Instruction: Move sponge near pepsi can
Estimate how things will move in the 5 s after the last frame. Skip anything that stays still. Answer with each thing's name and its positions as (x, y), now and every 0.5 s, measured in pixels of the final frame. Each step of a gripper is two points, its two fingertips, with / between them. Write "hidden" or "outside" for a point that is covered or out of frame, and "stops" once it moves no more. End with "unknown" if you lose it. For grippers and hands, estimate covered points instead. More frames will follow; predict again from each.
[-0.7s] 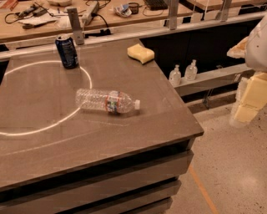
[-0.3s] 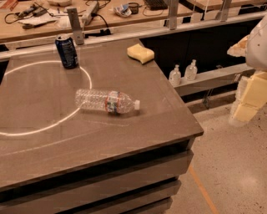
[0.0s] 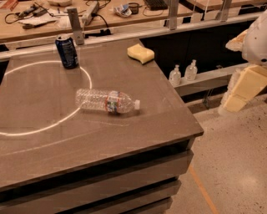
robot gripper: (223, 112)/(227, 46) (207, 93)/(223, 37) (196, 77)/(218, 31) (188, 68)/(212, 29) (183, 69)/(208, 31) (178, 70)/(203, 34) (174, 71)/(197, 38) (169, 70)/(193, 40) (162, 69)/(188, 41) (154, 68)/(181, 41) (145, 68)/(172, 42)

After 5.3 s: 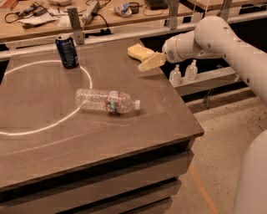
yellow sponge: (141, 54) (141, 54) (140, 54) (138, 53) (133, 51) (118, 49) (107, 53) (100, 57) (96, 57) (92, 59) (91, 61)
robot gripper: (140, 69)/(167, 43) (135, 66)/(161, 43) (135, 64)/(154, 46) (135, 60)/(147, 48) (134, 55)/(141, 46) (122, 52)/(128, 44) (114, 56)/(118, 47) (108, 60)/(112, 51) (103, 61)/(106, 51) (100, 62)/(103, 52) (98, 63)/(101, 53)

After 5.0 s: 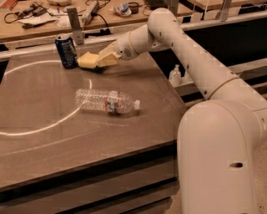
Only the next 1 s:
robot gripper: (98, 63)/(101, 53) (101, 66)/(111, 47) (105, 68)/(120, 41)

